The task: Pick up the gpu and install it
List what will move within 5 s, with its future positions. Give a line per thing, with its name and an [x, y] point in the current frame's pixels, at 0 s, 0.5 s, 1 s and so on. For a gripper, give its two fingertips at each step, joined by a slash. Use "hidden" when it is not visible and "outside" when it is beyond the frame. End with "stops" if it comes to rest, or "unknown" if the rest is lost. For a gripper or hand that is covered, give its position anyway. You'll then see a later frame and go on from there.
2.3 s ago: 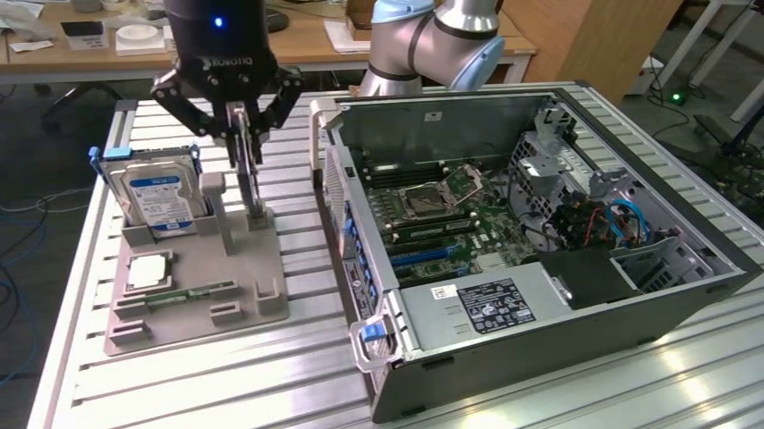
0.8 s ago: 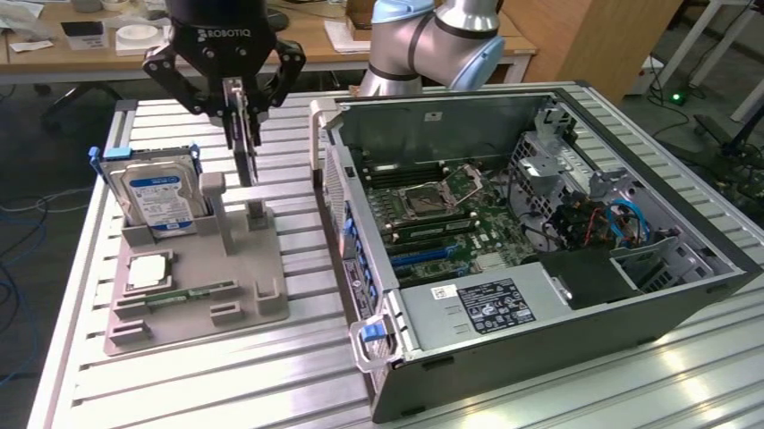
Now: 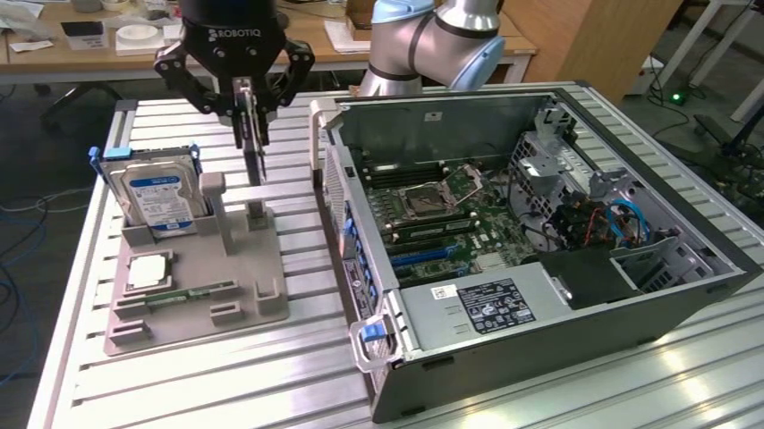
graphics card: [252, 131] [255, 131] [258, 130] [261, 130] [263, 130] [267, 129] [270, 129] [273, 129] [277, 129] [281, 129] [284, 128]
gripper: [261, 141]/[243, 143] [265, 141]/[246, 143] [268, 141]/[250, 143] [271, 140]/[253, 143] [273, 140]/[254, 142] [275, 140]/[256, 142] [278, 140]/[260, 142] [282, 140]/[264, 142] [285, 139]/[267, 141] [288, 139]/[270, 141] [291, 139]/[273, 141]

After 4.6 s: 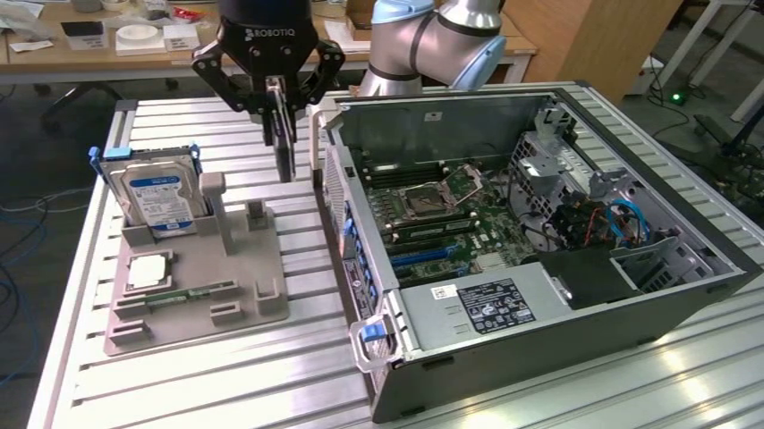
graphics card: [282, 129] [285, 128] [288, 127] [291, 127] [295, 127] [298, 127] [302, 127] [305, 127] [309, 126] [315, 126] [321, 126]
gripper: [289, 139]/[271, 141] [292, 139]/[274, 141] [295, 138]/[277, 140] [298, 138]/[280, 140] [301, 138]/[283, 140] [303, 138]/[286, 140] [306, 137]/[289, 139] [309, 137]/[292, 139] [313, 137]/[296, 139] [319, 136]/[302, 138] [324, 136]/[307, 138]

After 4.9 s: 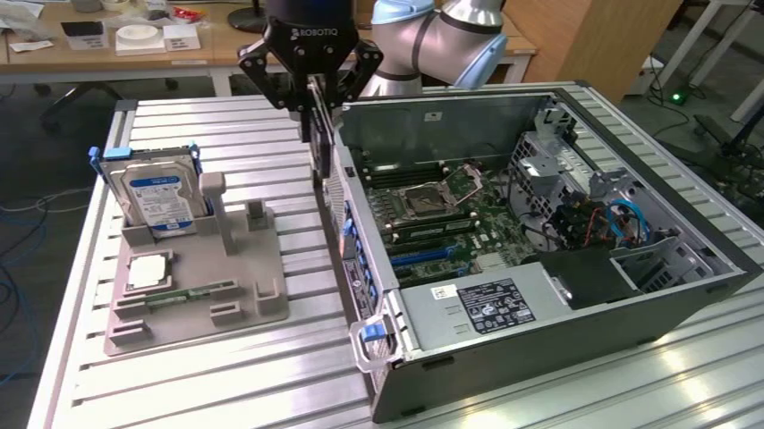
graphics card: [320, 126] [325, 125] [328, 125] [332, 125] [335, 125] [339, 125] [342, 125] [347, 125] [352, 125] [357, 125] [361, 125]
gripper: [324, 136]/[306, 138] [328, 136]/[311, 137] [331, 135]/[314, 137] [333, 135]/[317, 137] [337, 136]/[320, 137] [340, 136]/[323, 137] [344, 135]/[327, 137] [348, 135]/[331, 137] [352, 134]/[335, 136] [356, 134]/[339, 136] [359, 134]/[343, 136]

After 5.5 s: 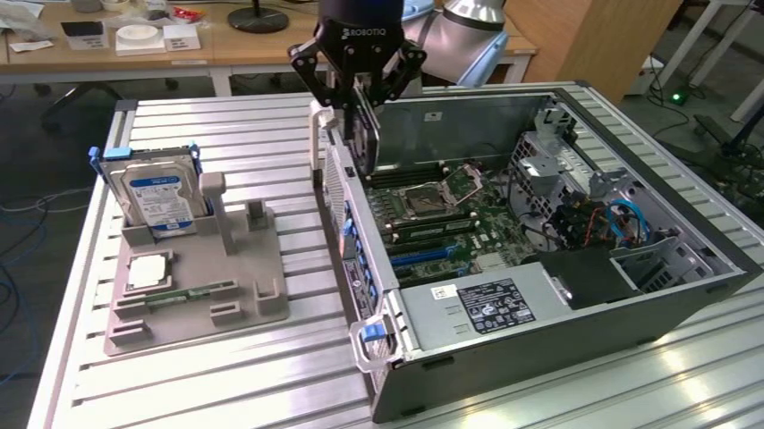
graphics card: [365, 124] [370, 124] [374, 124] [380, 124] [385, 124] [390, 124] [395, 124] [399, 124] [403, 124] [407, 124] [413, 124]
gripper: [363, 134]/[347, 135] [367, 133]/[351, 135] [372, 133]/[356, 134] [377, 132]/[361, 134] [382, 132]/[366, 134] [387, 132]/[371, 133] [391, 131]/[375, 133] [395, 131]/[379, 133] [399, 131]/[384, 133] [403, 131]/[388, 132] [408, 130]/[393, 132]

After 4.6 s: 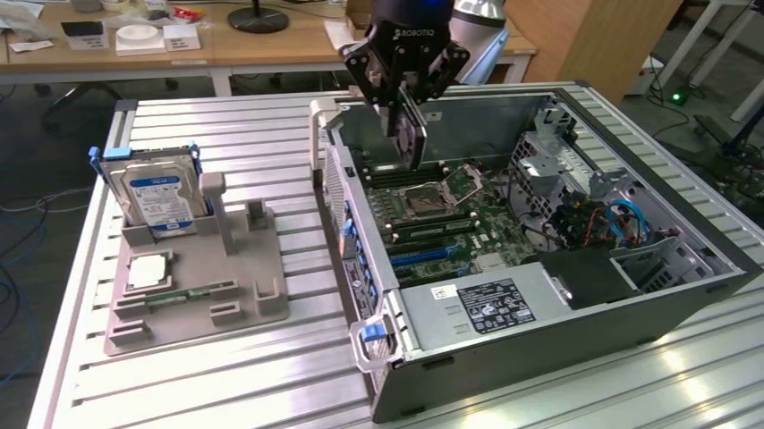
graphics card: [408, 124] [414, 124] [419, 124] [423, 124] [427, 124] [430, 124] [433, 124] [437, 124] [440, 124] [446, 124] [451, 124]
gripper: [404, 131]/[389, 132] [409, 130]/[394, 132] [413, 130]/[398, 131] [417, 130]/[402, 131] [419, 129]/[404, 131] [422, 129]/[407, 131] [425, 129]/[410, 130] [428, 129]/[414, 130] [432, 128]/[418, 130] [437, 128]/[423, 129] [442, 127]/[428, 129]

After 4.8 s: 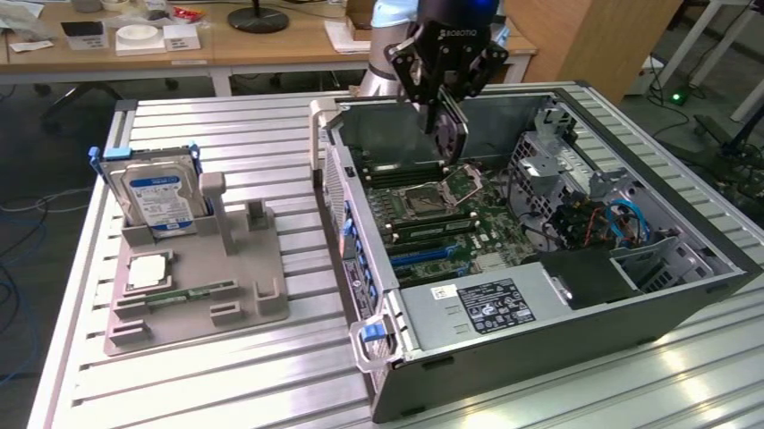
graphics card: [449, 124] [454, 124] [460, 124] [467, 124] [474, 124] [481, 124] [488, 124] [493, 124] stops
gripper: [440, 128]/[426, 129] [445, 127]/[430, 129] [449, 127]/[435, 128] [452, 127]/[438, 128] [465, 126]/[452, 127] [471, 125]/[457, 127] [477, 125]/[464, 126] [483, 124]/[470, 126] stops

